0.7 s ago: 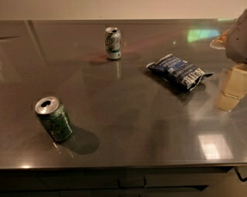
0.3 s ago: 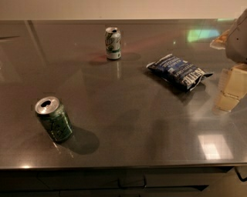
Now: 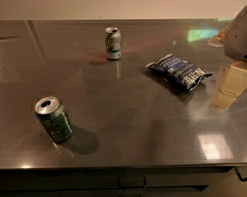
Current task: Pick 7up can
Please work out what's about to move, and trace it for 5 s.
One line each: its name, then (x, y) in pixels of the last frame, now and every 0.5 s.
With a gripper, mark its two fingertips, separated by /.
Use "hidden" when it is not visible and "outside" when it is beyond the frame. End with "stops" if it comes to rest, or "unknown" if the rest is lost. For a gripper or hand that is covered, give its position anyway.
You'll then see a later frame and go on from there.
robot gripper: (215, 109)/(209, 43) (190, 101)/(195, 38) (165, 90)/(178, 34) (147, 78)/(166, 30) (135, 68)/(158, 26) (128, 60)/(152, 23) (120, 51)/(146, 20) (115, 39)/(141, 12) (109, 42)/(134, 16) (105, 49)/(127, 24) (102, 53)/(123, 29)

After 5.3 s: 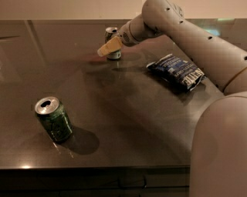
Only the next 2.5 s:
white and green 7up can: (113, 43) (113, 43) (113, 43) (115, 41) (117, 36) (116, 28)
robot gripper: (100, 53)/(120, 30) (99, 51)/(119, 29) (103, 47)/(111, 37) (105, 44)/(113, 35) (107, 38)/(115, 29) (106, 30)/(114, 21)

